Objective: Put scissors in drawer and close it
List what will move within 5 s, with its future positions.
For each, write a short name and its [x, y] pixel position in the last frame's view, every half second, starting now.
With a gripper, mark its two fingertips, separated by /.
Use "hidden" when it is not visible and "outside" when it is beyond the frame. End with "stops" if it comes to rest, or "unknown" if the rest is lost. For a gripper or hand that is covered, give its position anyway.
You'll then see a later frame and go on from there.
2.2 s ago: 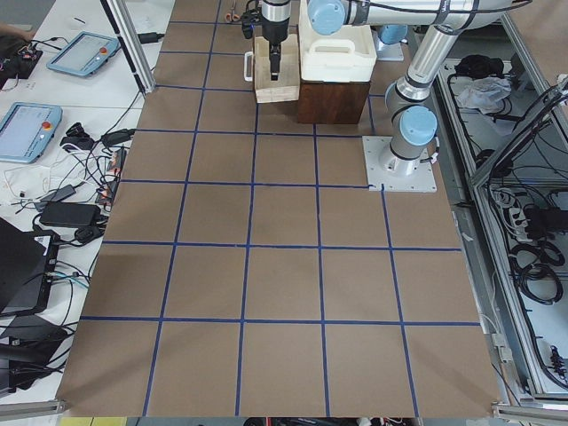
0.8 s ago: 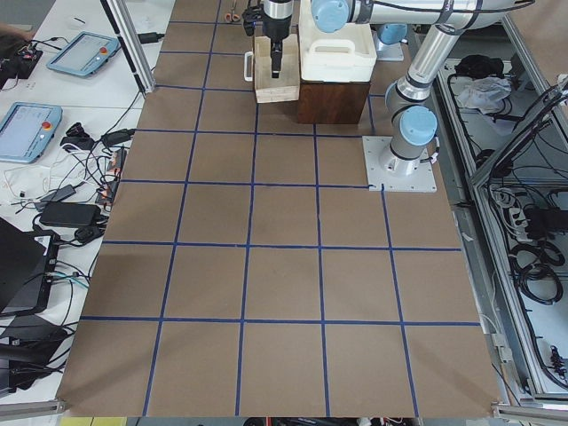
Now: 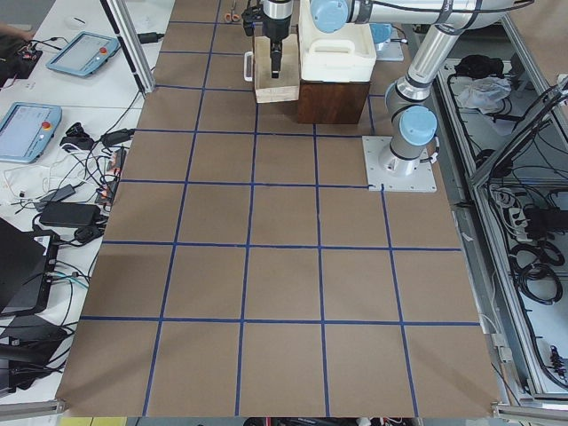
orange-handled scissors: [233, 14] [233, 14] [233, 14] [233, 14] [233, 14] [233, 14] [233, 14] [233, 13] [234, 9] [236, 5] [238, 1]
robot's right gripper: outside outside outside [246, 4]/[231, 1] [242, 5]/[226, 2] [241, 7]/[226, 5] [241, 10]/[227, 8] [239, 11]/[228, 9] [236, 11]/[230, 10] [236, 7]/[230, 6] outside

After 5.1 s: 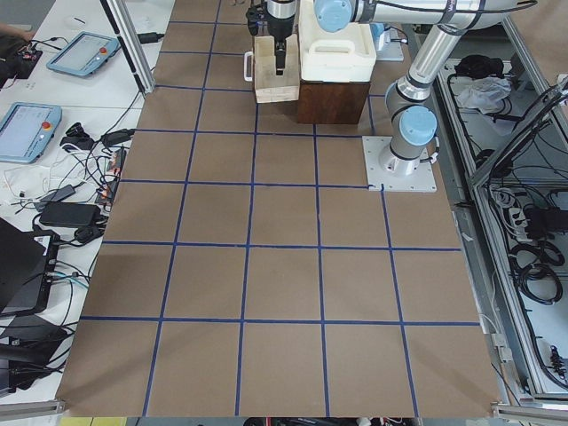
orange-handled scissors: [238, 0] hidden hidden hidden hidden [271, 59] [272, 64] [273, 70] [272, 75] stops
robot's left gripper: [280, 75]/[279, 56] [276, 79]/[275, 60] [275, 84]/[274, 65] [276, 86]/[276, 67] [275, 91]/[276, 73] [276, 92]/[277, 75] [274, 93]/[276, 76] [268, 92]/[270, 75] [258, 90]/[260, 73] [249, 87]/[251, 70] [241, 83]/[242, 67]
robot's right gripper: outside outside outside [269, 7]/[261, 7] [276, 32]/[268, 32] [276, 54]/[268, 54] [275, 62]/[268, 62] [277, 65]/[269, 65] [279, 64]/[266, 64] [278, 51]/[257, 49] [270, 11]/[250, 4]

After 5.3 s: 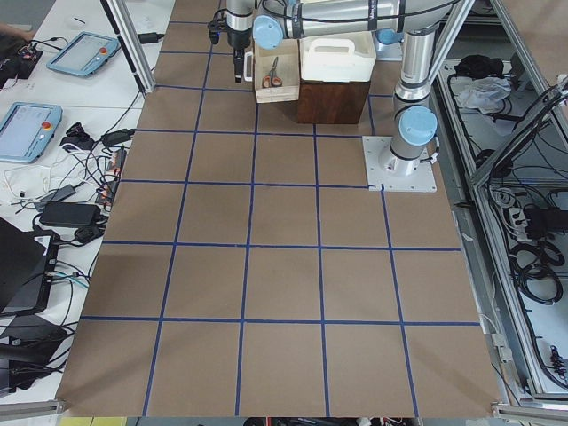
orange-handled scissors: [272, 75] [272, 75] [272, 75] [272, 75] [272, 75] [275, 75] [277, 75] [280, 74] stops
wooden drawer with white handle: [276, 69] [276, 69] [276, 69] [276, 69] [276, 69] [278, 69] [281, 69] [283, 69] stops
robot's left gripper: [239, 83]/[239, 67] [237, 83]/[236, 68] [235, 83]/[235, 68] [239, 88]/[239, 73] [242, 92]/[242, 77] [245, 94]/[245, 79] [248, 93]/[248, 78] [251, 91]/[251, 77] stops

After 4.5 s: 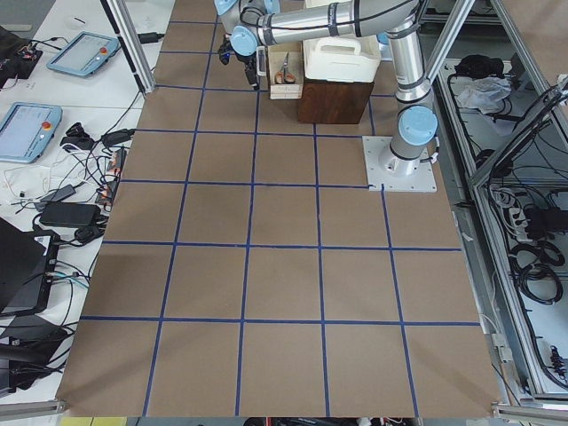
wooden drawer with white handle: [288, 67] [287, 68] [287, 68] [287, 68] [287, 68] [288, 68] [289, 68] [292, 68] [298, 68] [303, 68] [308, 68]
robot's left gripper: [258, 90]/[257, 76] [254, 90]/[253, 76] [249, 88]/[248, 73] [252, 87]/[249, 73] [255, 87]/[251, 74] [259, 86]/[255, 73] [261, 86]/[256, 73] [265, 85]/[260, 73] [271, 86]/[266, 75] [278, 86]/[274, 74] [283, 85]/[279, 74]

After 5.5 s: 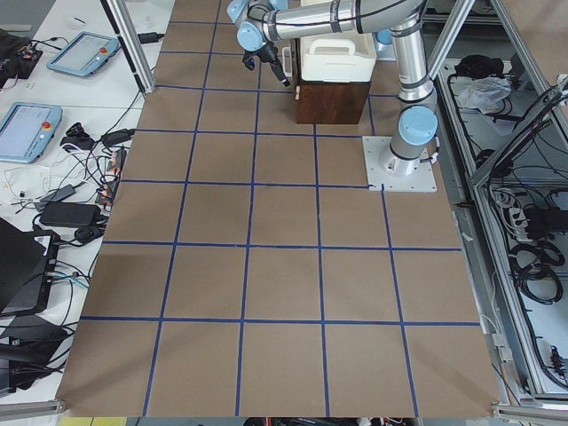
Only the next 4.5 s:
robot's left gripper: [288, 85]/[284, 75] [291, 86]/[287, 75] [291, 86]/[288, 76] [292, 86]/[288, 76] [293, 85]/[290, 75] [289, 85]/[286, 75] [266, 74]/[264, 61] [245, 62]/[246, 46] [237, 62]/[240, 44] [245, 69]/[247, 50]

